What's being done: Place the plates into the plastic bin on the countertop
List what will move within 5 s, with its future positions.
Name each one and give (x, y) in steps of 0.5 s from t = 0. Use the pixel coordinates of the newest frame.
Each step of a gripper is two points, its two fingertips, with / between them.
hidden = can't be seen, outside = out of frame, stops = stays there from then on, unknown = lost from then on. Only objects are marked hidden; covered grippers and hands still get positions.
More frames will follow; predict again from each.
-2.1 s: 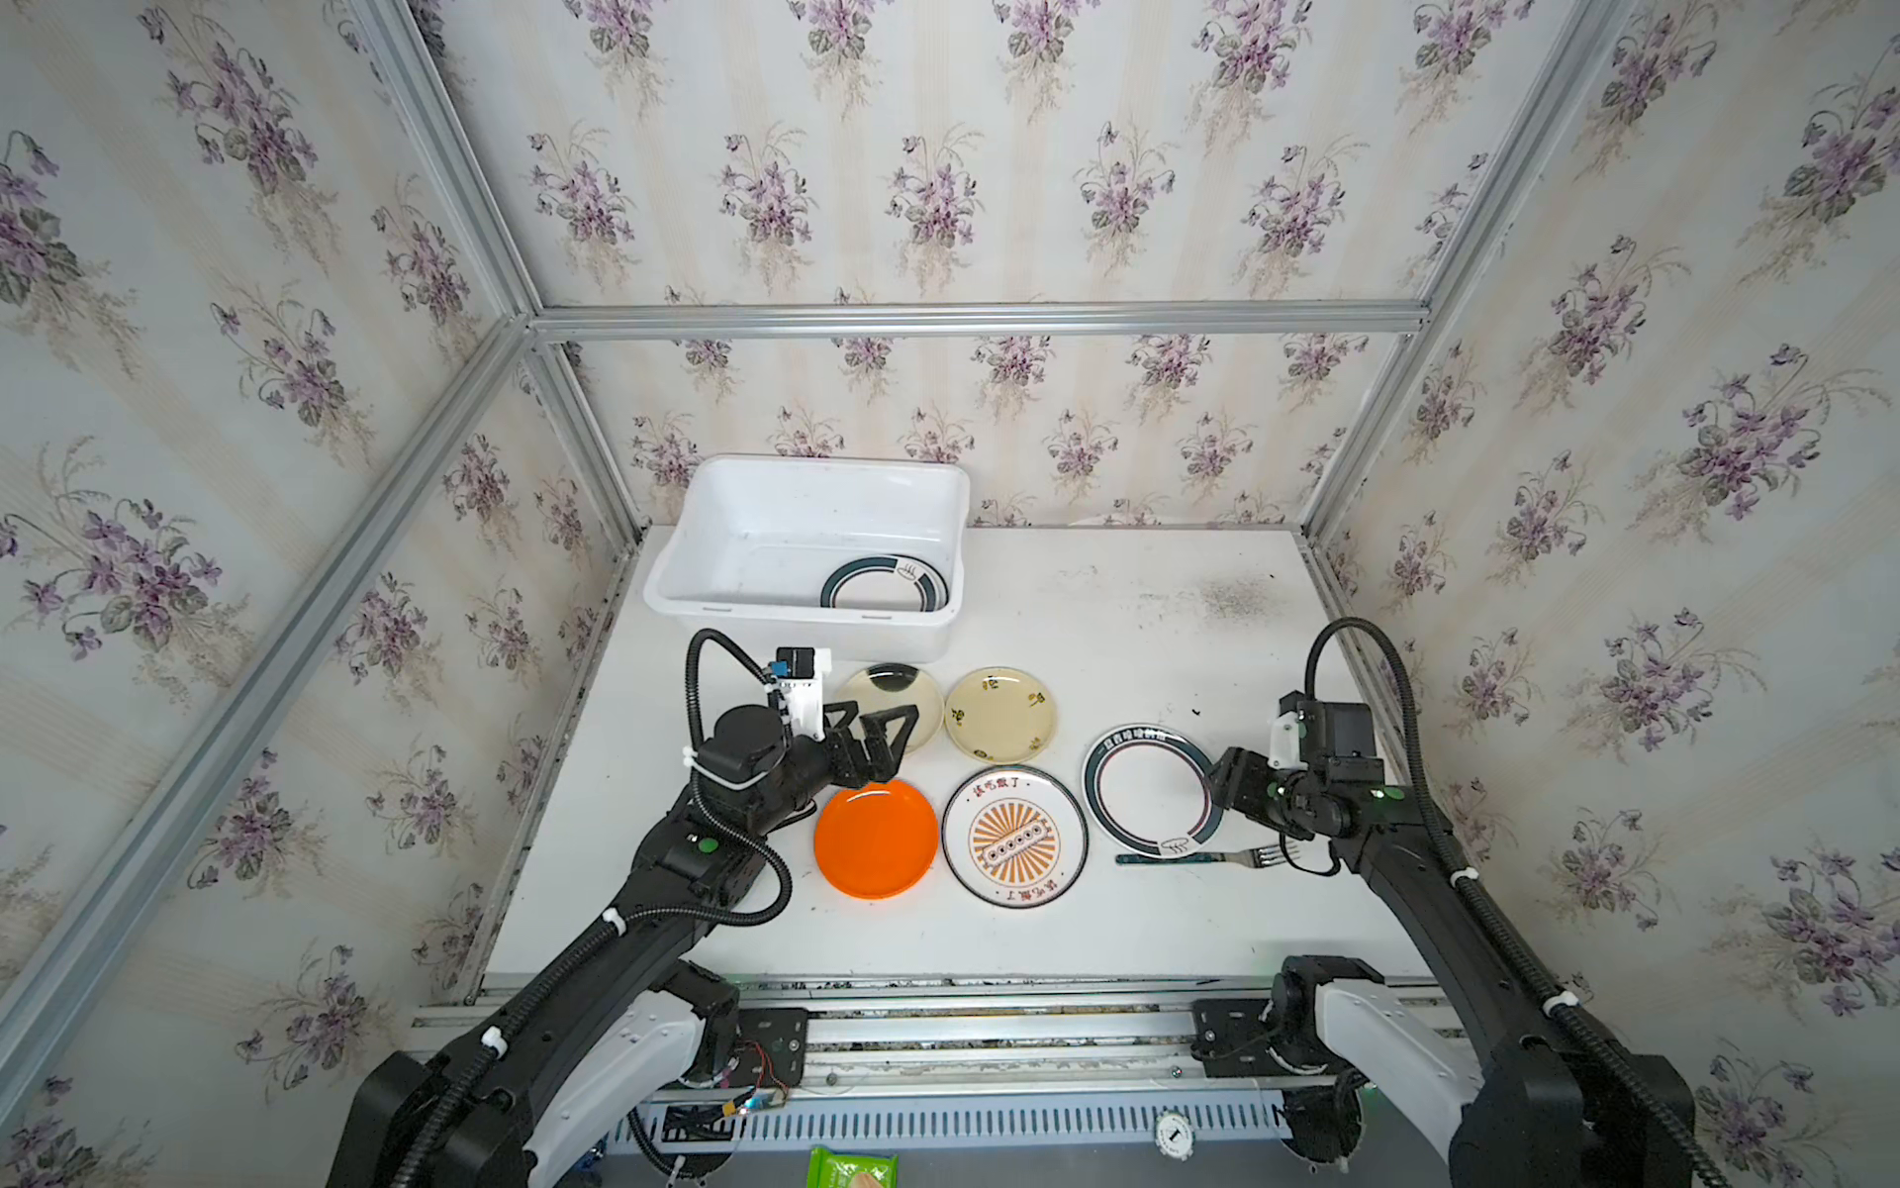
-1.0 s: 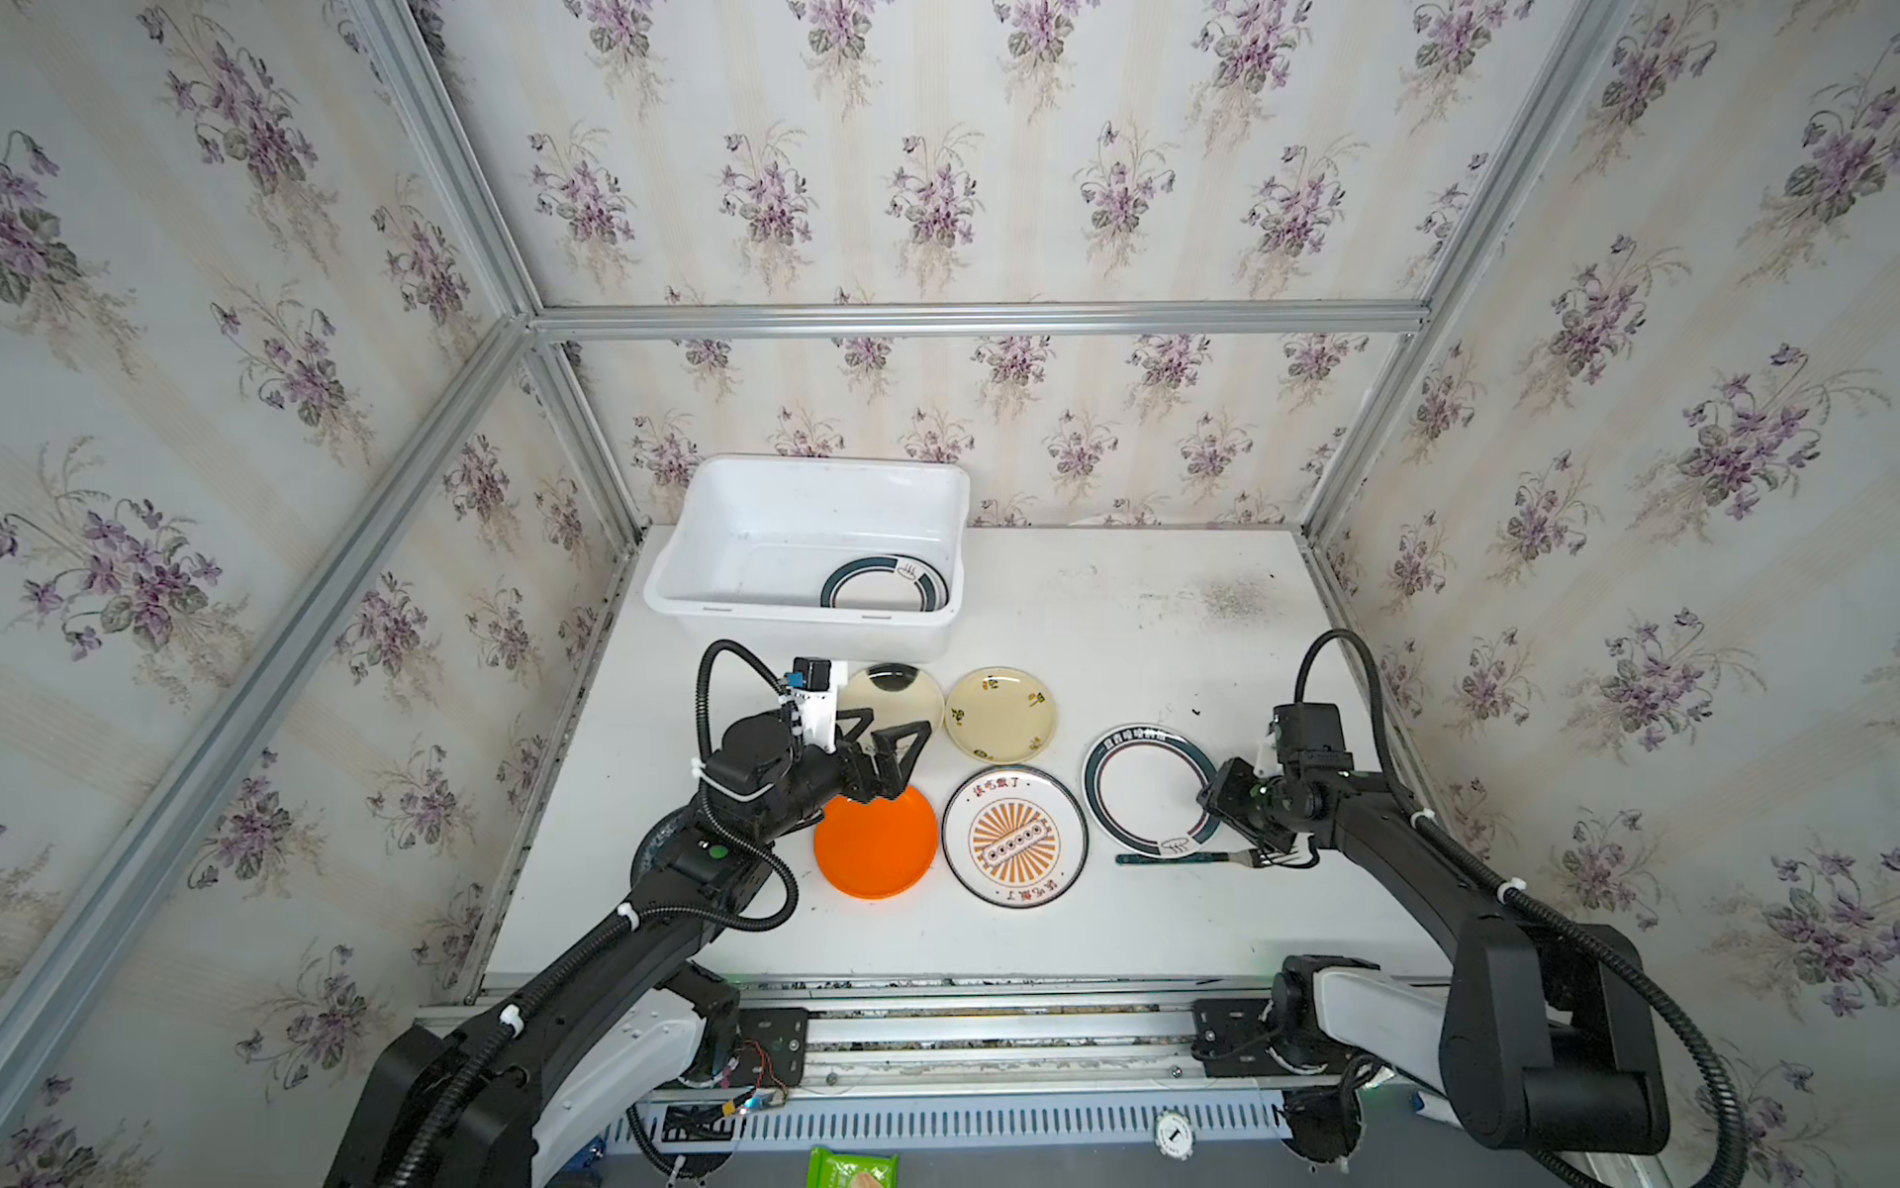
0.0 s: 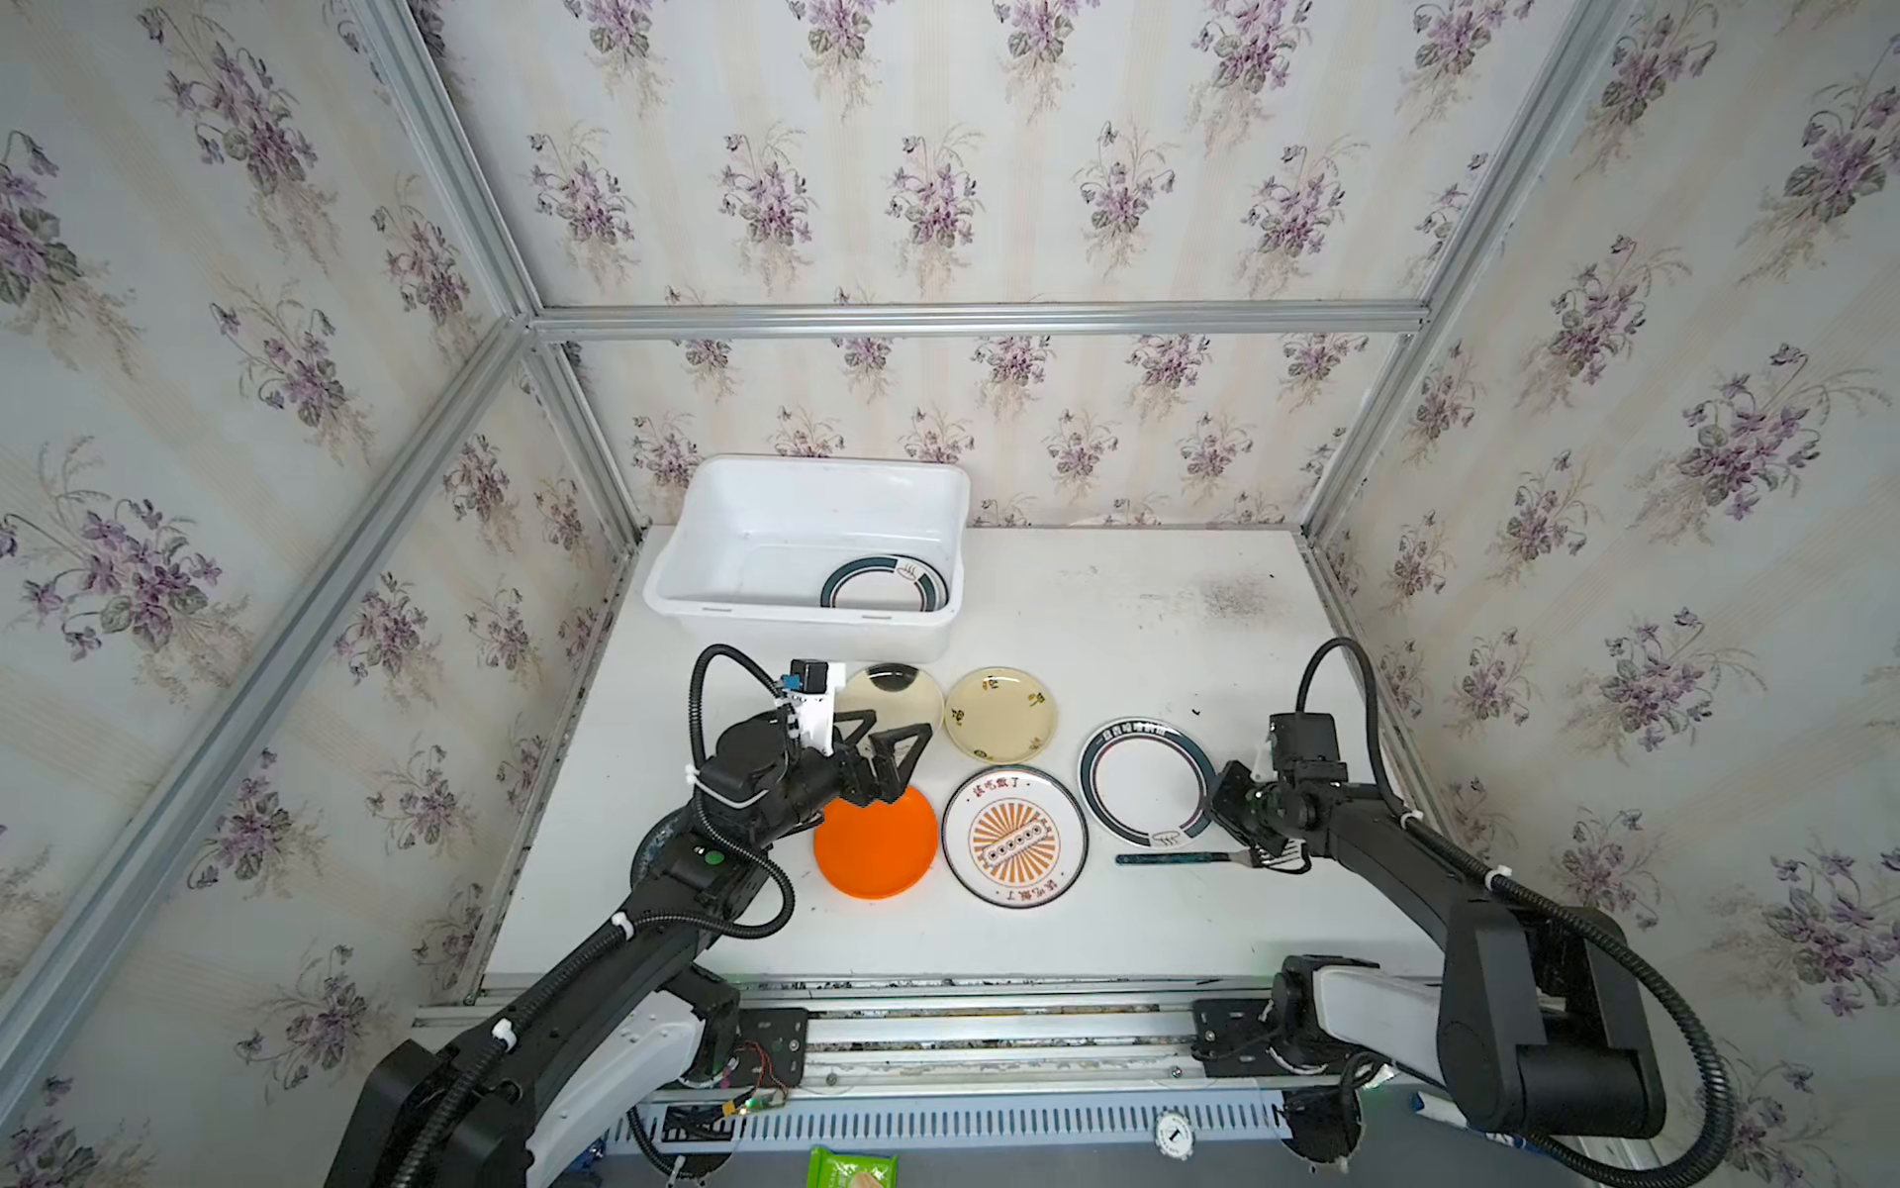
white plate with dark green rim: (1146, 781) (1153, 781) (1161, 781) (1169, 781) (1159, 761) (1146, 735) (1130, 716) (1084, 716) (1054, 713) (1036, 710) (1019, 712)
robot's left gripper: (877, 716)/(929, 731) (879, 715)/(931, 732) (884, 719)/(934, 734) (888, 721)/(938, 734) (902, 725)/(949, 738) (907, 722)/(952, 735) (912, 725)/(956, 737) (916, 729)/(959, 741) (926, 731)/(966, 746) stops
robot's right gripper: (1204, 804)/(1216, 813) (1216, 797)/(1222, 802) (1236, 797)/(1241, 801) (1235, 796)/(1240, 800) (1228, 768)/(1232, 772) (1213, 740)/(1216, 744) (1201, 729)/(1203, 732) (1156, 716)/(1159, 720) (1122, 708)/(1125, 710) (1104, 706)/(1108, 709) (1088, 706)/(1091, 709)

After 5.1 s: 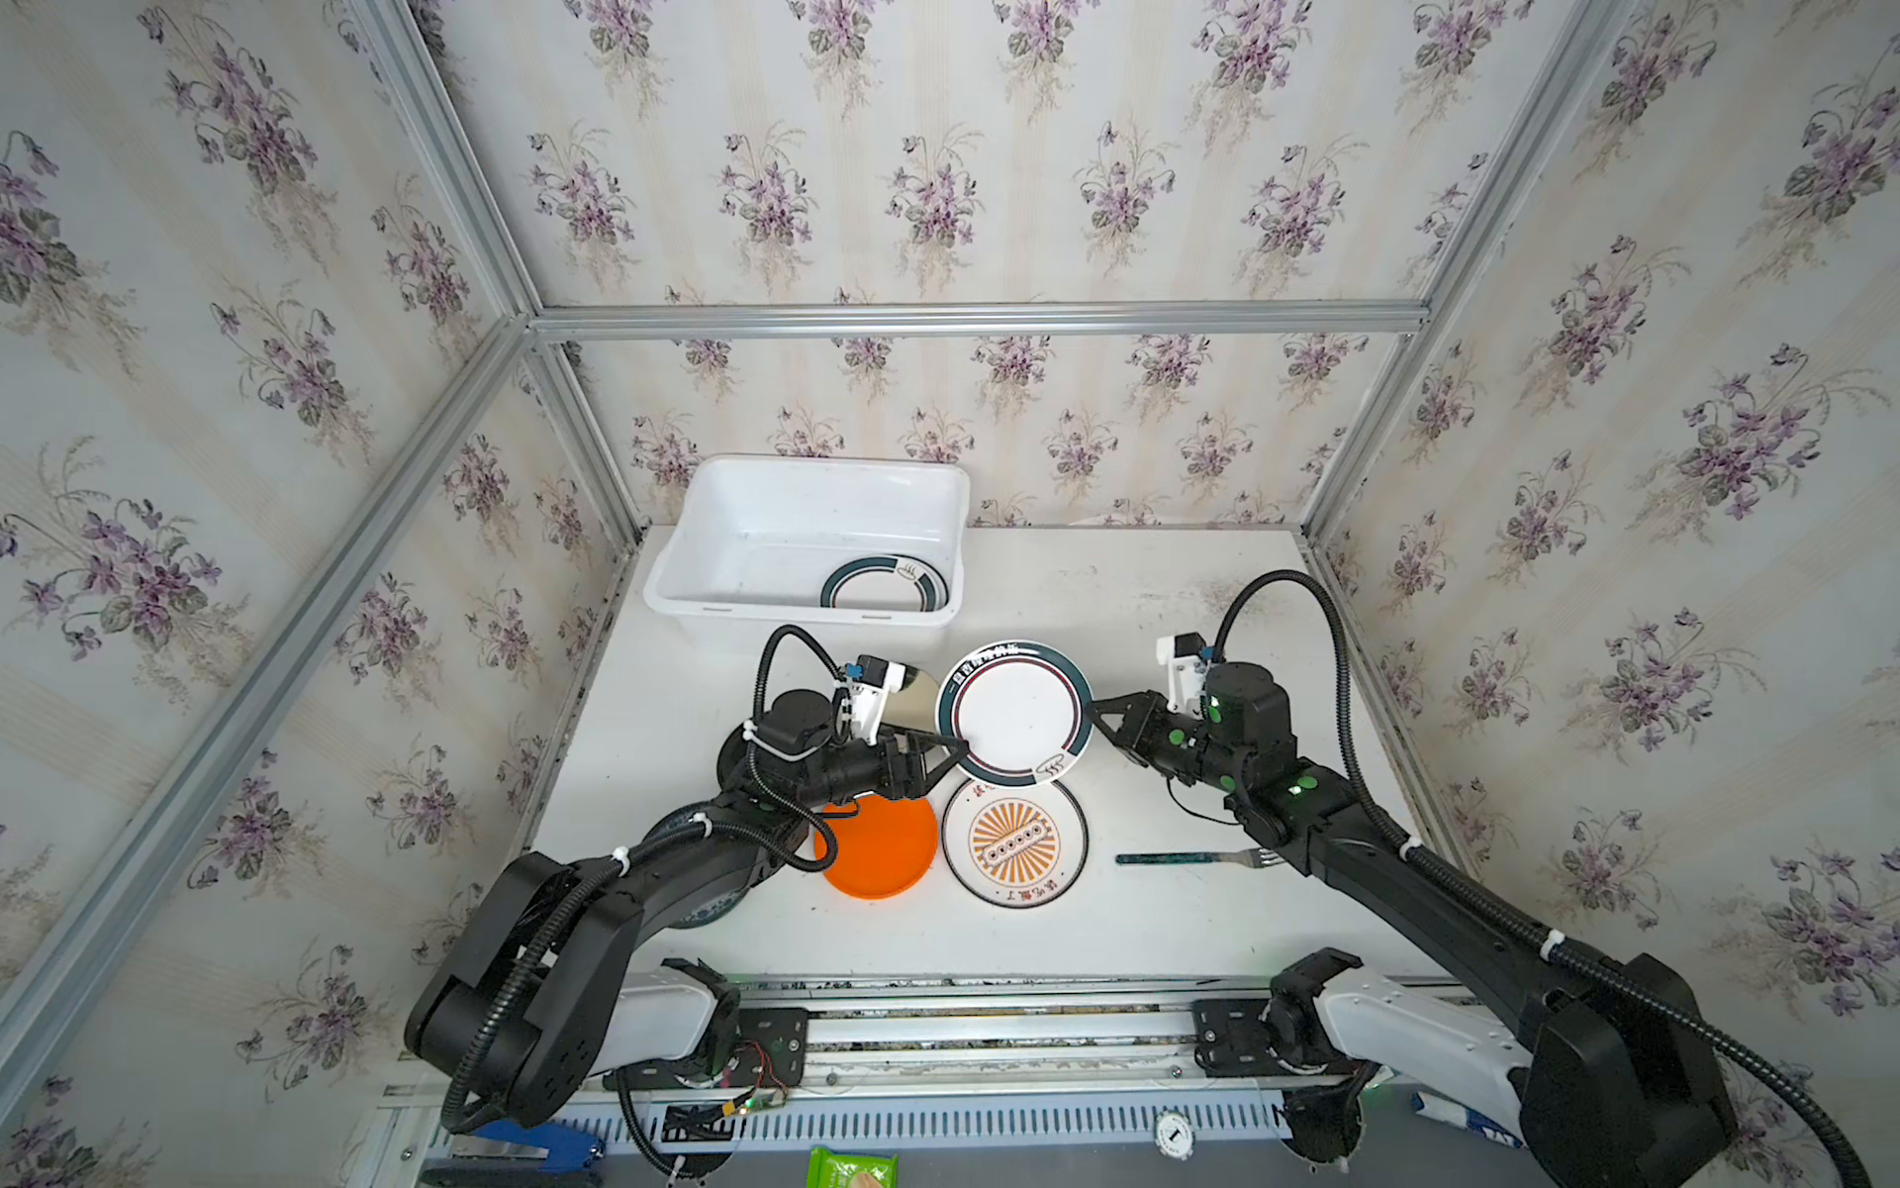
white plate with dark green rim: (1015, 713) (1005, 718) (1007, 727) (1011, 737) (1005, 783) (1009, 755) (1009, 683) (936, 576) (882, 562) (879, 582) (885, 591)
robot's left gripper: (937, 740)/(967, 749) (944, 741)/(965, 747) (952, 741)/(960, 742) (956, 741)/(960, 742) (956, 743)/(959, 743) (958, 720)/(961, 721) (960, 656)/(962, 656) (874, 547)/(877, 546) (834, 533)/(838, 532) (823, 554)/(841, 548) (799, 547)/(856, 527)
robot's right gripper: (1085, 708)/(1089, 710) (1076, 712)/(1080, 715) (1073, 713)/(1076, 715) (1067, 708)/(1081, 719) (1066, 705)/(1093, 722) (1069, 703)/(1100, 716) (1078, 683)/(1113, 691) (1099, 686)/(1138, 690) (1123, 704)/(1168, 708) stops

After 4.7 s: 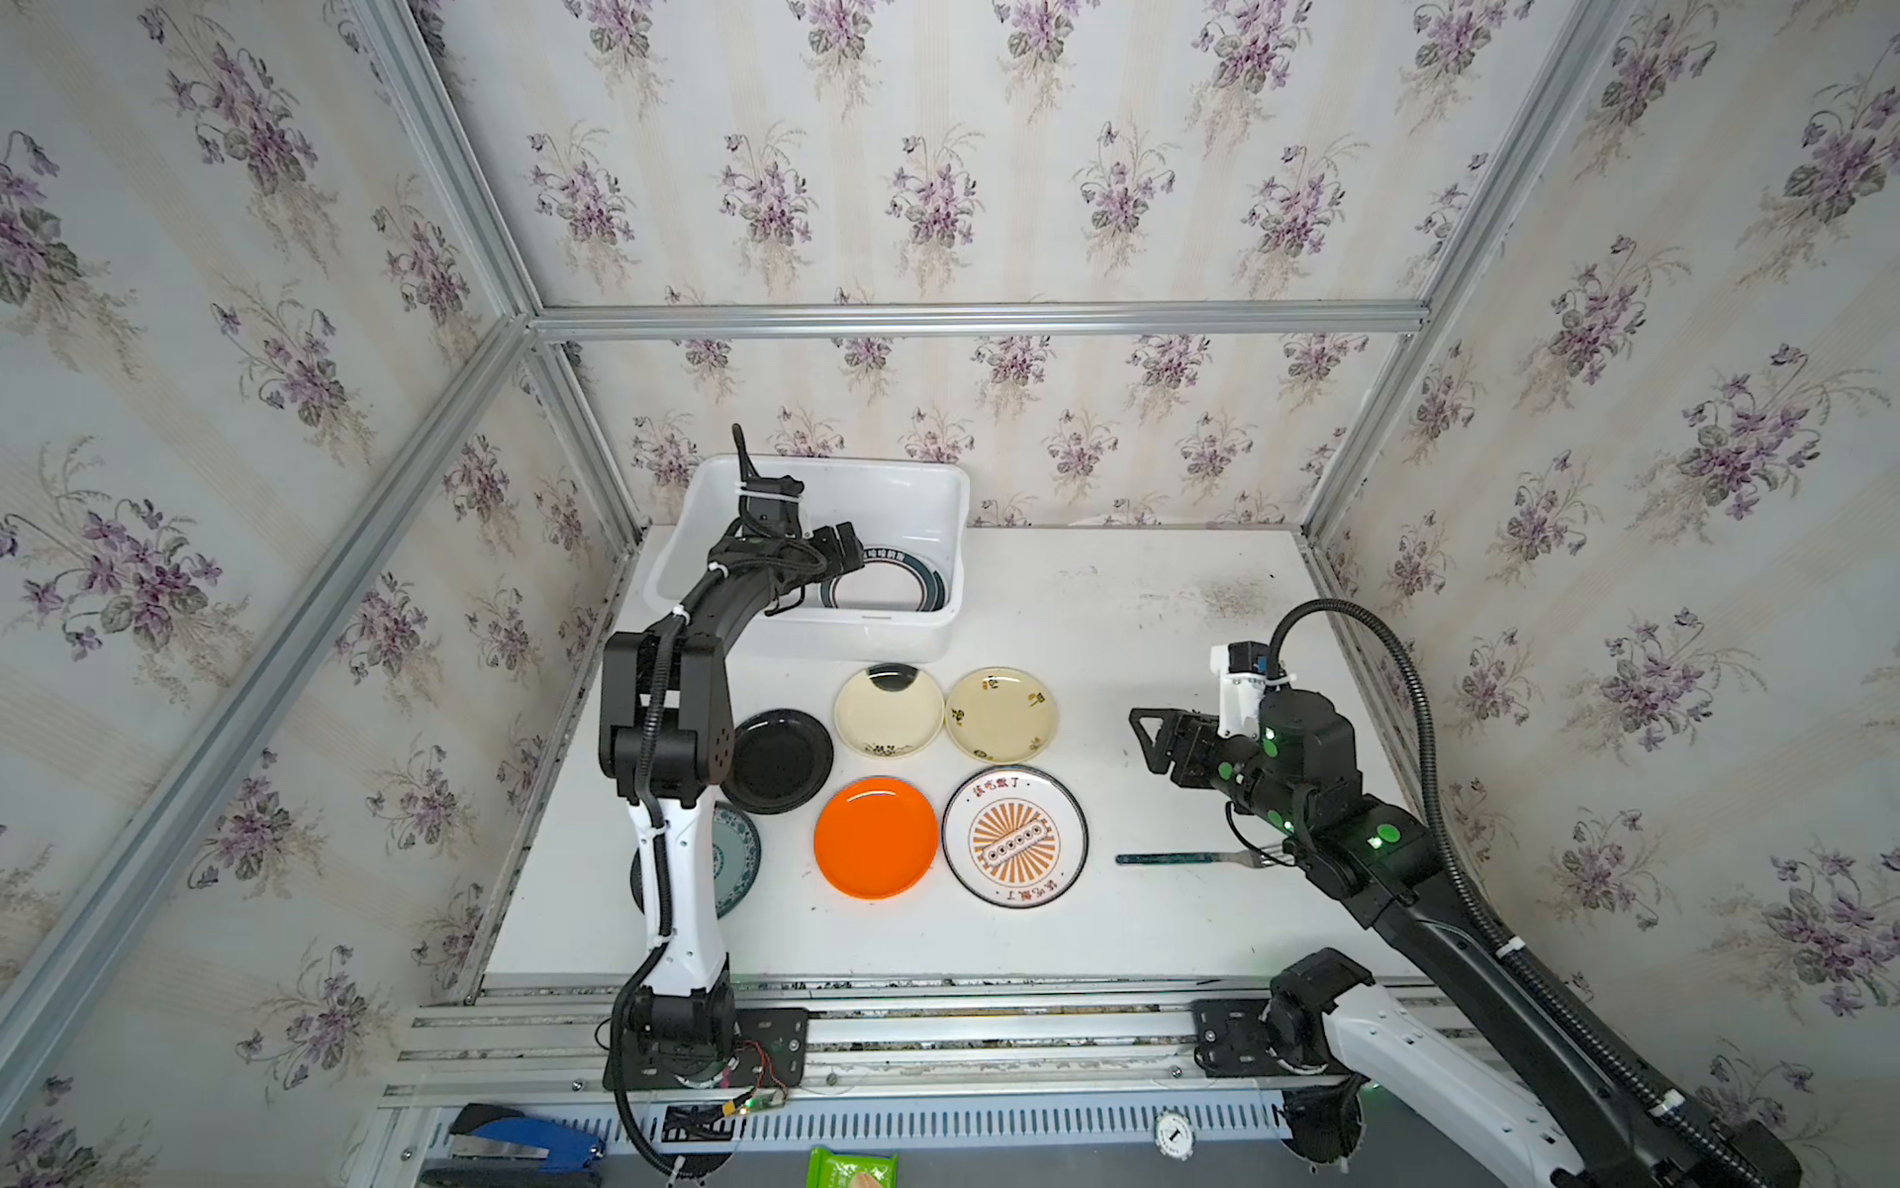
robot's left gripper: (806, 566)/(862, 547) (793, 534)/(851, 514) (790, 569)/(846, 539) (775, 656)/(833, 630) (791, 704)/(842, 684) (820, 704)/(865, 692) (828, 704)/(870, 692) (832, 710)/(873, 697) stops
robot's right gripper: (1131, 713)/(1178, 718) (1126, 714)/(1171, 722) (1109, 722)/(1154, 733) (1080, 749)/(1121, 759) (1070, 767)/(1104, 781) (1069, 787)/(1100, 802) (1065, 793)/(1092, 806) (1059, 793)/(1081, 805) (1059, 795)/(1072, 801) (1063, 795)/(1068, 798) (1077, 796)/(1082, 798)

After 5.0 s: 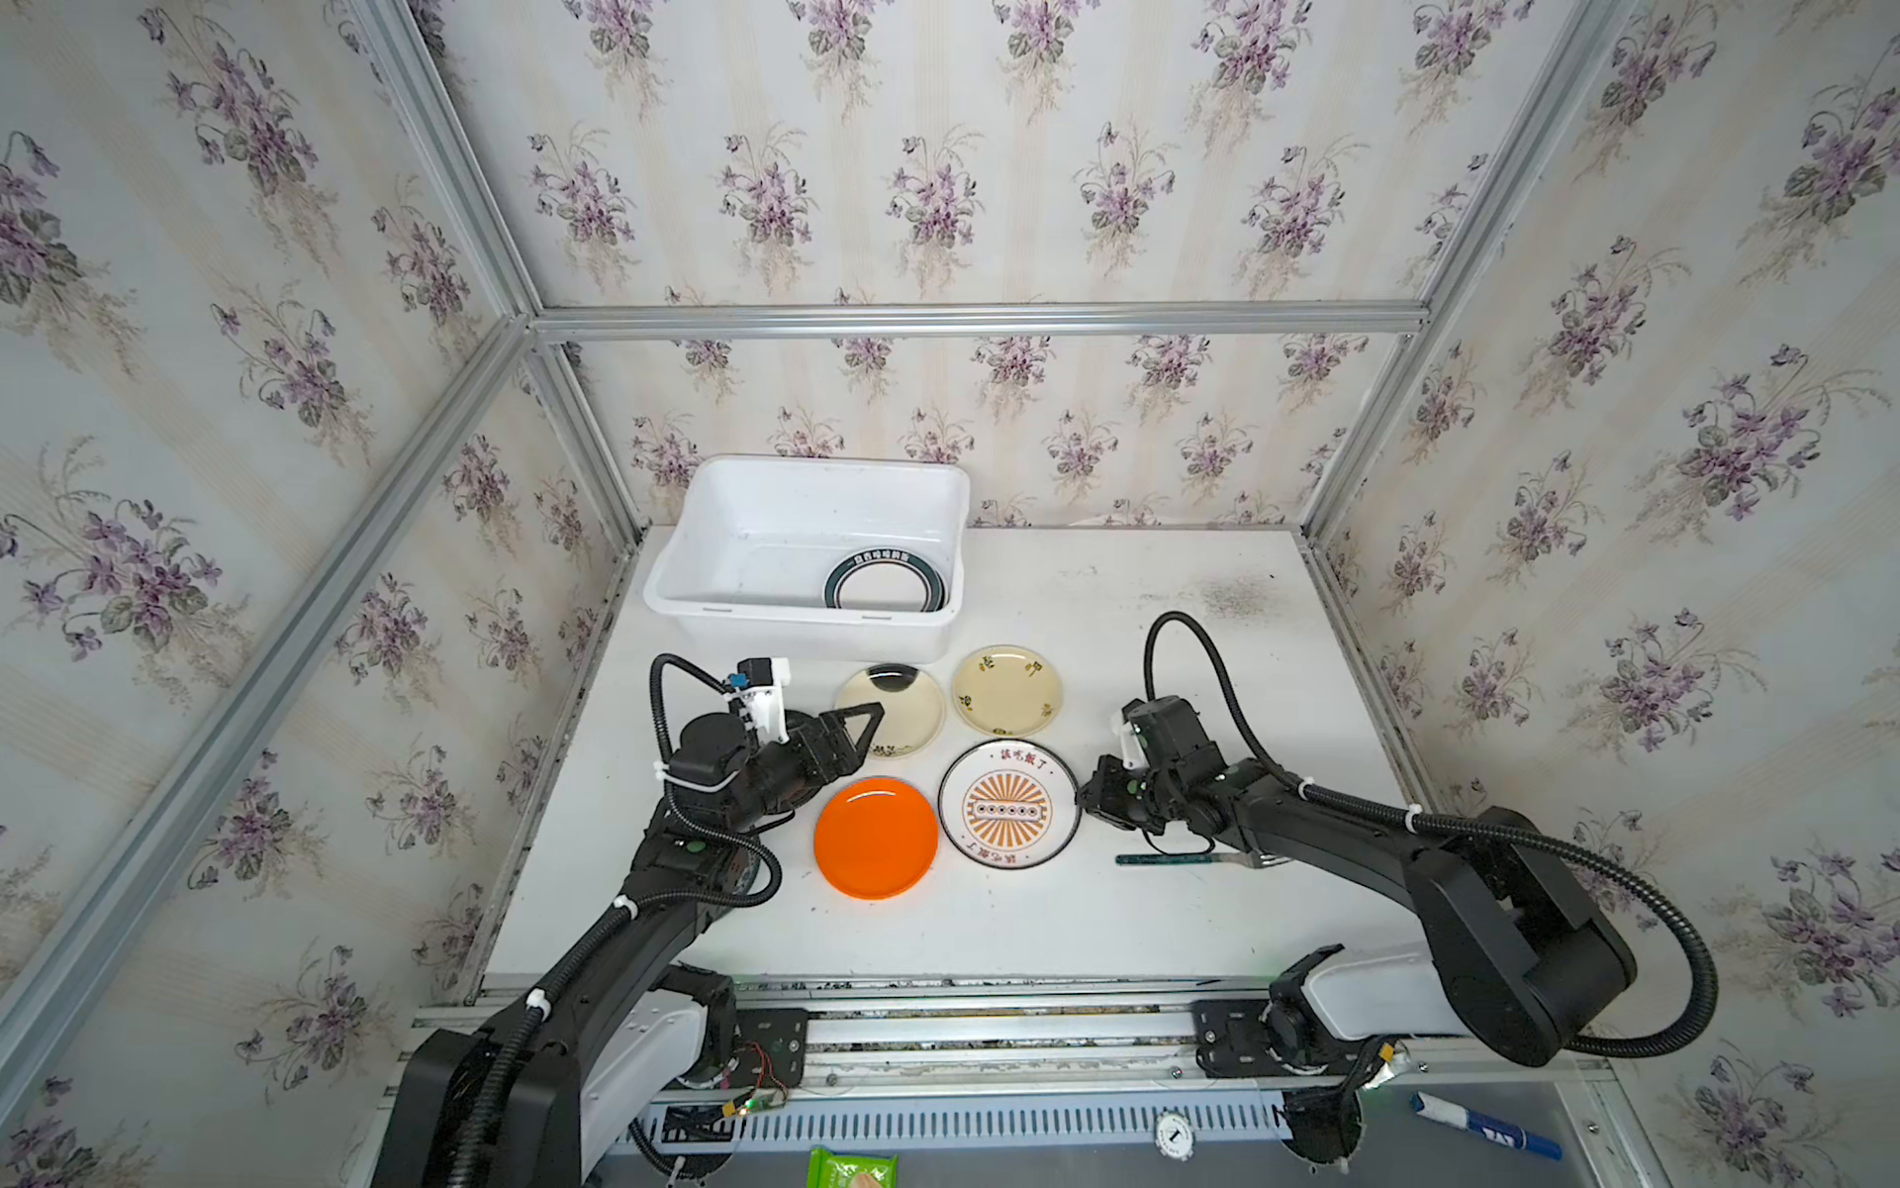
white plate with orange sunburst: (1009, 802) (1040, 778) (1071, 753) (1085, 742) (1074, 737) (1062, 733) (1052, 729) (1054, 727) (1057, 726) (1059, 719) (1055, 692)
robot's left gripper: (836, 720)/(881, 709) (837, 720)/(882, 710) (839, 721)/(885, 712) (854, 721)/(894, 713) (894, 717)/(925, 710) (949, 706)/(971, 700) (975, 712)/(991, 707) (997, 708)/(999, 707) (998, 709)/(1000, 708) (1002, 696)/(1005, 695) (998, 672)/(1000, 671)
robot's right gripper: (1077, 796)/(1082, 798) (1098, 776)/(1102, 778) (1137, 743)/(1141, 745) (1156, 736)/(1160, 738) (1130, 719)/(1134, 721) (1125, 717)/(1129, 719) (1126, 709)/(1129, 710) (1128, 708)/(1131, 710) (1114, 700)/(1142, 714) (1111, 686)/(1148, 703) (1099, 672)/(1139, 695)

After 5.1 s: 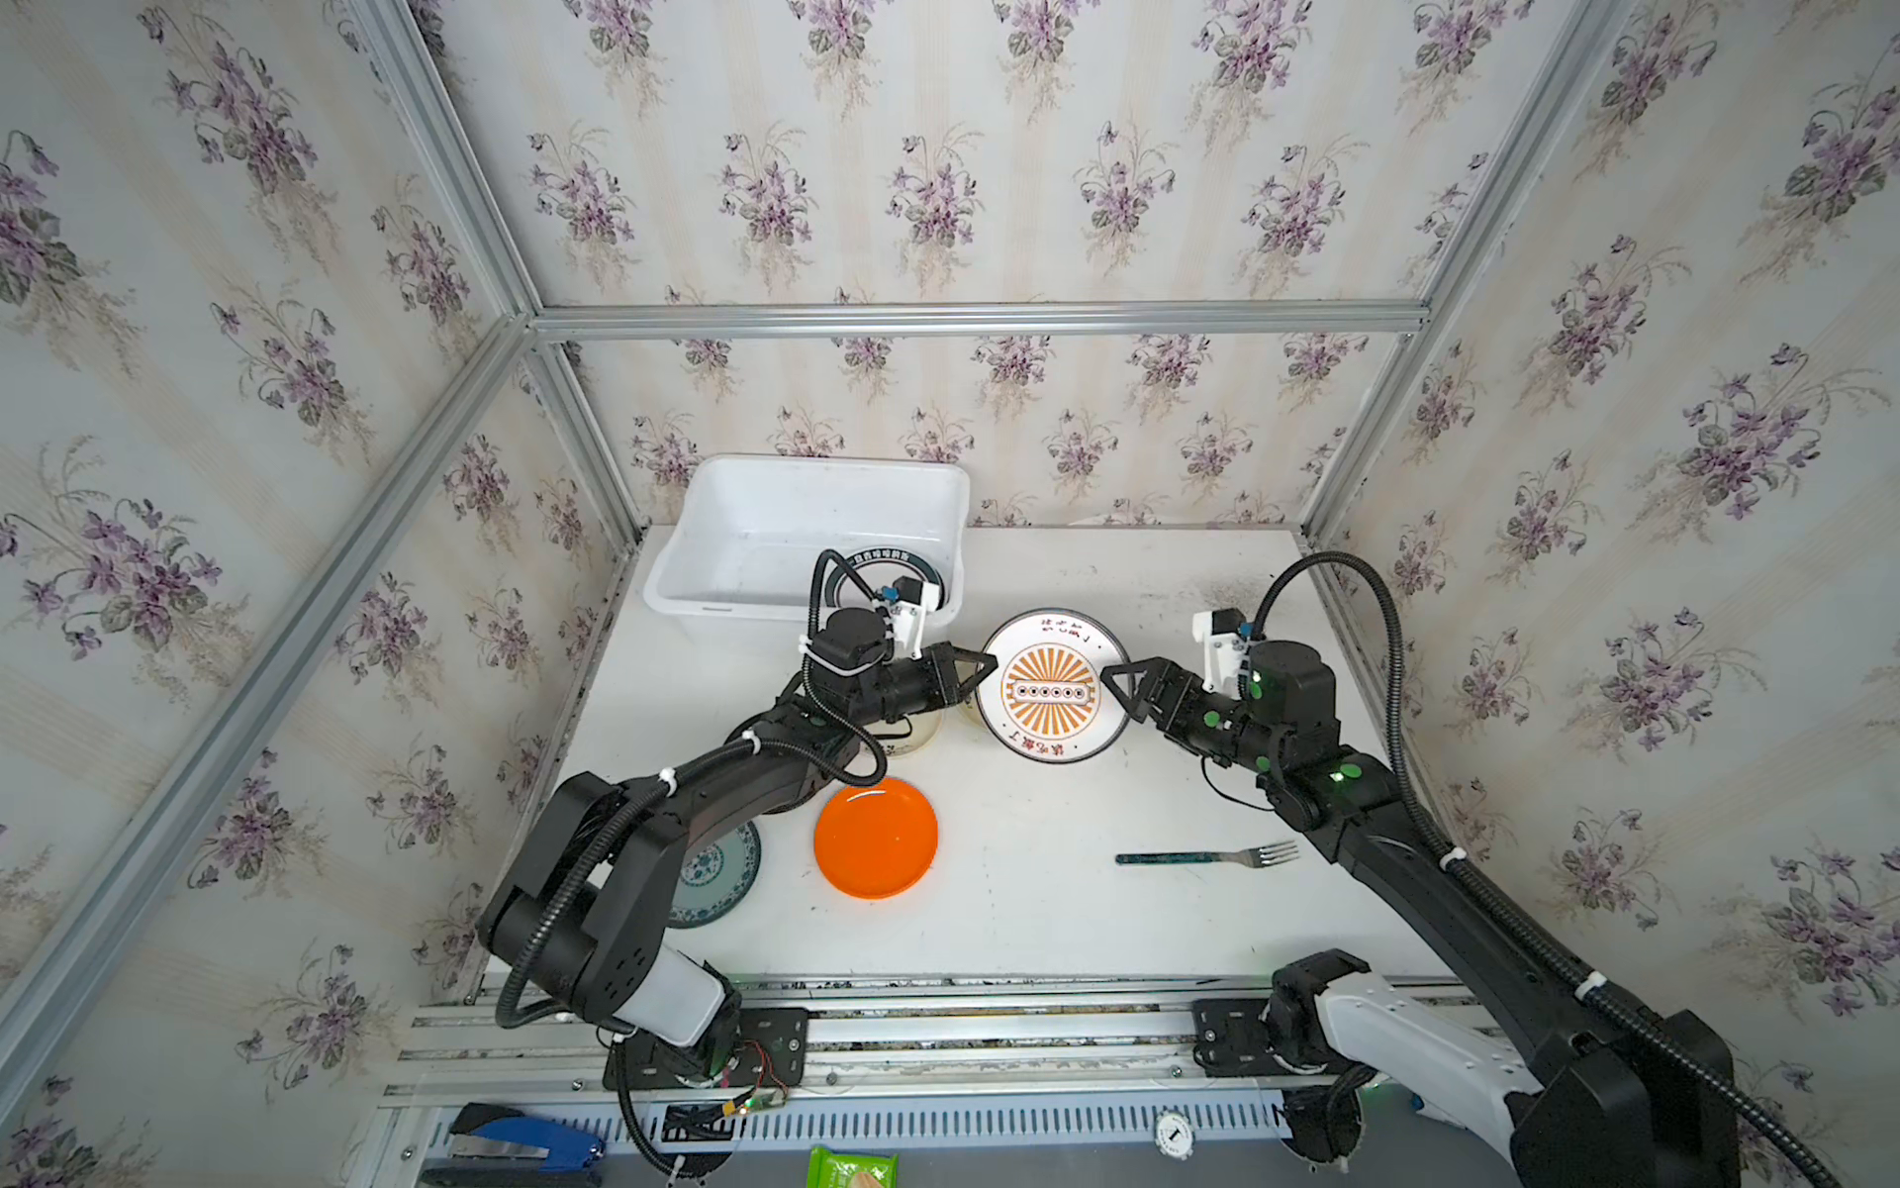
white plate with orange sunburst: (1054, 686) (964, 596) (878, 531) (868, 538) (880, 558) (890, 573) (886, 587) stops
robot's left gripper: (991, 662)/(994, 661) (901, 585)/(904, 583) (808, 511)/(813, 509) (809, 524)/(813, 523) (837, 542)/(841, 540) (848, 557)/(851, 556) (827, 570)/(882, 549) (807, 546)/(868, 531) (772, 564)/(842, 550) (757, 612)/(827, 597) (770, 684)/(835, 675)
robot's right gripper: (1104, 672)/(1141, 697) (1126, 677)/(1161, 702) (1123, 671)/(1162, 695) (1121, 646)/(1162, 666) (1120, 641)/(1160, 664) (1121, 642)/(1159, 669) (1123, 644)/(1156, 674) (1128, 647)/(1155, 679) (1128, 652)/(1152, 684) (1100, 650)/(1124, 678) (1063, 653)/(1090, 677)

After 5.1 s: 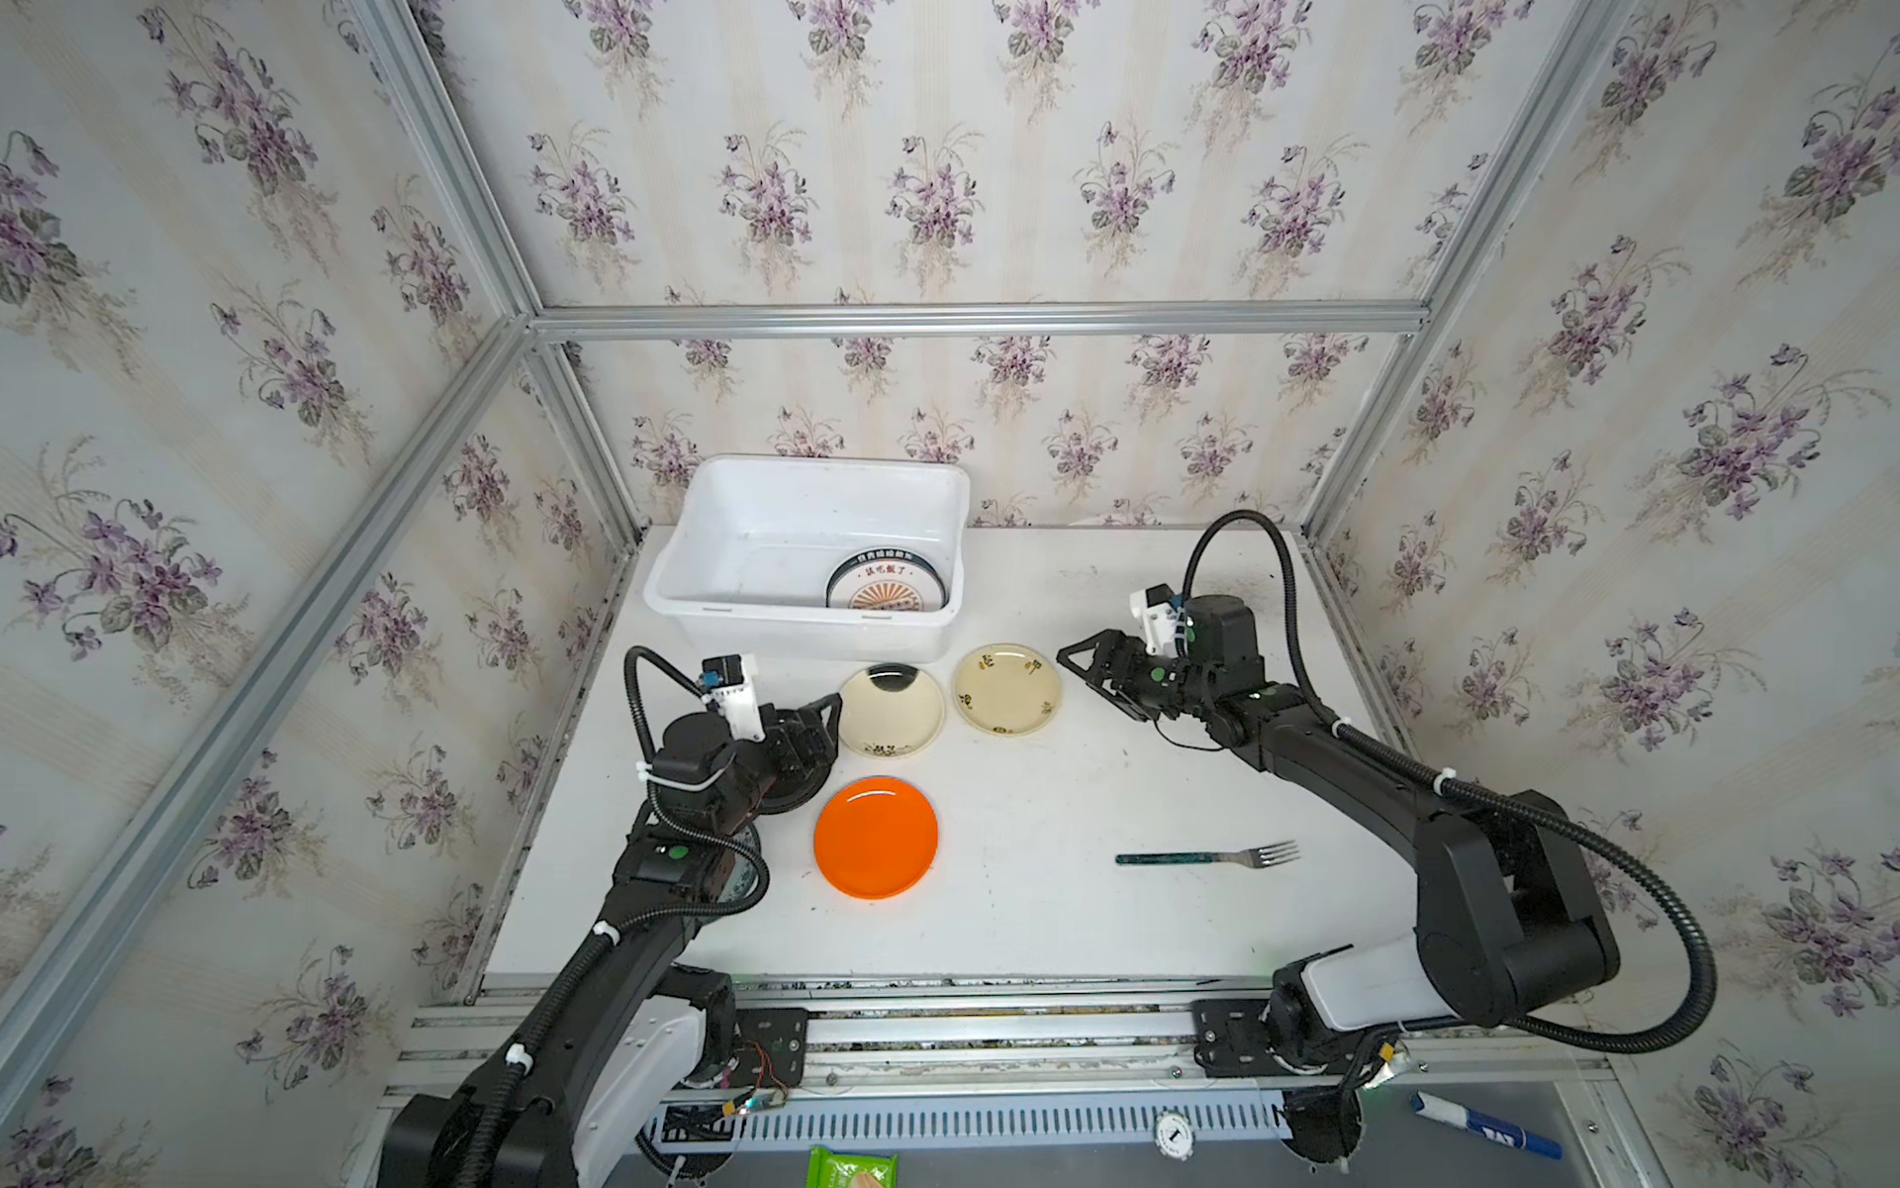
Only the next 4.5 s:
robot's left gripper: (775, 707)/(838, 699) (813, 715)/(868, 711) stops
robot's right gripper: (1060, 654)/(1089, 678) (1046, 677)/(1074, 697) (1045, 680)/(1073, 697) (1046, 691)/(1068, 705) (1047, 691)/(1063, 702) (1047, 694)/(1057, 701) (1054, 698)/(1057, 701) (1065, 701)/(1069, 704) stops

